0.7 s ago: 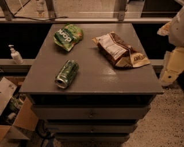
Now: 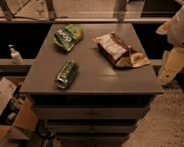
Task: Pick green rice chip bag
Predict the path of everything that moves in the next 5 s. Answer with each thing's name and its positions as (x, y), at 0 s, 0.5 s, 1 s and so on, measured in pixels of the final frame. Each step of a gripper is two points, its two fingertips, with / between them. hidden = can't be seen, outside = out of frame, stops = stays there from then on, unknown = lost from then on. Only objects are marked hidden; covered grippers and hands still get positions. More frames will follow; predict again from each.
green rice chip bag: (68, 37) (68, 37) (68, 37) (68, 37) (68, 37) (68, 37) (68, 37) (68, 37) (68, 37) (68, 36) (65, 34)
green soda can: (67, 74) (67, 74) (67, 74) (67, 74) (67, 74) (67, 74) (67, 74) (67, 74) (67, 74) (69, 75) (76, 77)
robot gripper: (162, 83)/(157, 32) (141, 74)/(142, 25) (120, 64)/(128, 19) (105, 55)/(114, 11) (96, 57)/(104, 16) (85, 58)/(93, 20) (75, 57)/(82, 23) (67, 56)/(74, 25) (62, 54)/(69, 26) (58, 52)/(66, 26) (57, 47)/(64, 26)

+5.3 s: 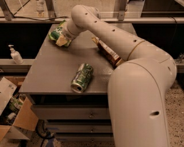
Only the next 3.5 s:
green rice chip bag: (63, 33) (62, 33) (62, 32) (63, 31) (66, 31) (70, 29) (74, 26) (72, 18)
green soda can: (82, 78) (93, 81) (104, 84) (111, 86) stops
robot gripper: (58, 44)/(64, 28) (59, 41)/(63, 30) (60, 38)/(62, 32) (62, 36)/(64, 32) (65, 32)/(67, 29) (69, 29)/(70, 26) (72, 25)/(74, 22) (71, 18)/(73, 15)

